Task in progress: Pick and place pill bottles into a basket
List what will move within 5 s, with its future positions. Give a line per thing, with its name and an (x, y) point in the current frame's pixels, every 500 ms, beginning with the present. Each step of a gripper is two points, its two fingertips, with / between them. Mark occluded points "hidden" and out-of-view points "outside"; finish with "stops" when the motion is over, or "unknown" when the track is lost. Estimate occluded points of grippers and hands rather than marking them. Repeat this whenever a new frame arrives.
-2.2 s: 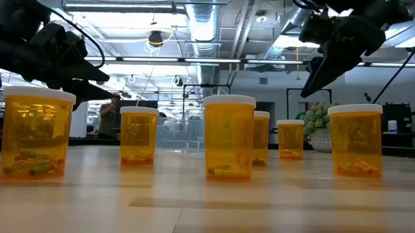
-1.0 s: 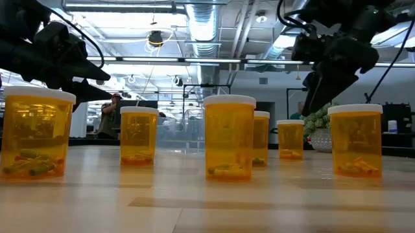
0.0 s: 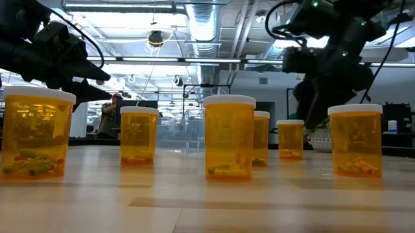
amber pill bottle with white cap: (290, 140) (290, 140) (290, 140) (290, 140) (290, 140) (290, 140) (290, 140) (290, 139) (278, 120) (255, 85) (239, 71)
robot's right gripper: (306, 130)/(295, 131) (299, 134)/(286, 135) (297, 133)/(284, 133) (297, 133)/(284, 133) (296, 133)/(283, 133) (295, 133)/(284, 133) (294, 132)/(285, 133) (293, 133)/(286, 133) (278, 112)/(271, 114) (254, 75)/(250, 78) (238, 57)/(237, 61)

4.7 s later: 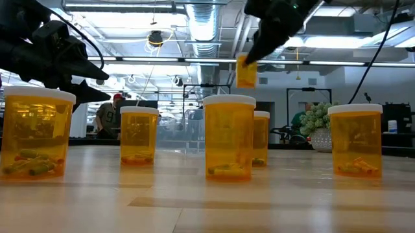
amber pill bottle with white cap: (246, 71) (235, 72) (198, 91) (193, 104) (194, 112) (196, 116) (197, 117) (198, 118) stops
robot's right gripper: (245, 62)/(242, 65) (231, 66)/(231, 69) (196, 84)/(195, 88) (193, 96)/(189, 99) (195, 107)/(191, 109) (195, 109)/(194, 112) (196, 110)/(196, 114) (196, 110)/(196, 114) (197, 110)/(197, 115) (200, 112)/(199, 116) (201, 111)/(199, 116)

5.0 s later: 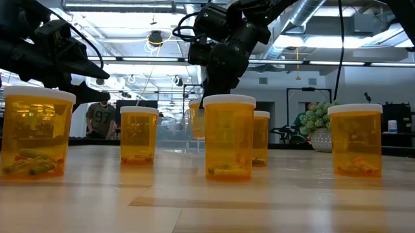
amber pill bottle with white cap: (201, 119) (200, 127) (198, 136) stops
robot's right gripper: (201, 111)/(199, 116) (202, 111)/(200, 116) (204, 104)/(203, 104) (251, 81)/(247, 87) (299, 55)/(300, 67) (384, 93)/(369, 109) (410, 138)/(388, 147) (413, 173)/(393, 179) outside/(396, 174) outside/(391, 139) (397, 106)/(371, 119)

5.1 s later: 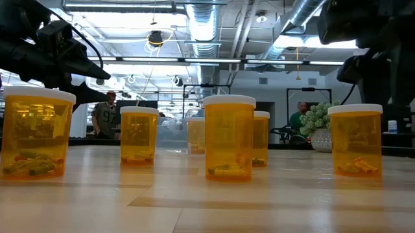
amber pill bottle with white cap: (356, 140) (356, 140) (356, 140) (356, 140) (356, 140) (356, 140) (356, 140) (356, 140) (354, 140) (344, 140) (331, 135)
robot's right gripper: (400, 106)/(372, 119) (389, 105)/(365, 120) outside/(391, 117) outside/(384, 104) (401, 90)/(369, 105) (402, 75)/(358, 100) (394, 109)/(344, 124) (385, 117)/(331, 129) (379, 118)/(331, 128) (362, 121)/(327, 128) (345, 122)/(319, 128)

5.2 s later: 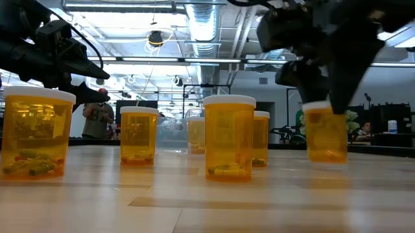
amber pill bottle with white cap: (326, 132) (286, 82) (248, 67) (233, 91) (226, 102) hidden hidden hidden hidden hidden hidden
robot's right gripper: (336, 113)/(314, 121) (292, 65)/(279, 77) (251, 55)/(247, 64) (237, 90)/(233, 96) (227, 89)/(222, 94) (224, 105)/(217, 109) (224, 113)/(217, 117) (224, 113)/(217, 117) (223, 114)/(216, 118) (226, 88)/(223, 93) (247, 48)/(240, 59)

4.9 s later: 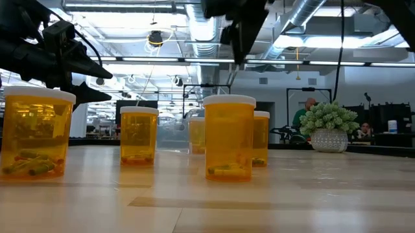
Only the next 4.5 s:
robot's right gripper: (246, 54)/(239, 64) (255, 31)/(246, 45) (282, 34)/(273, 43) (273, 79)/(269, 84) (279, 86)/(269, 96) (283, 110)/(271, 119) (275, 126)/(265, 134) (256, 117)/(247, 127) (255, 118)/(246, 126) (245, 119)/(241, 124)

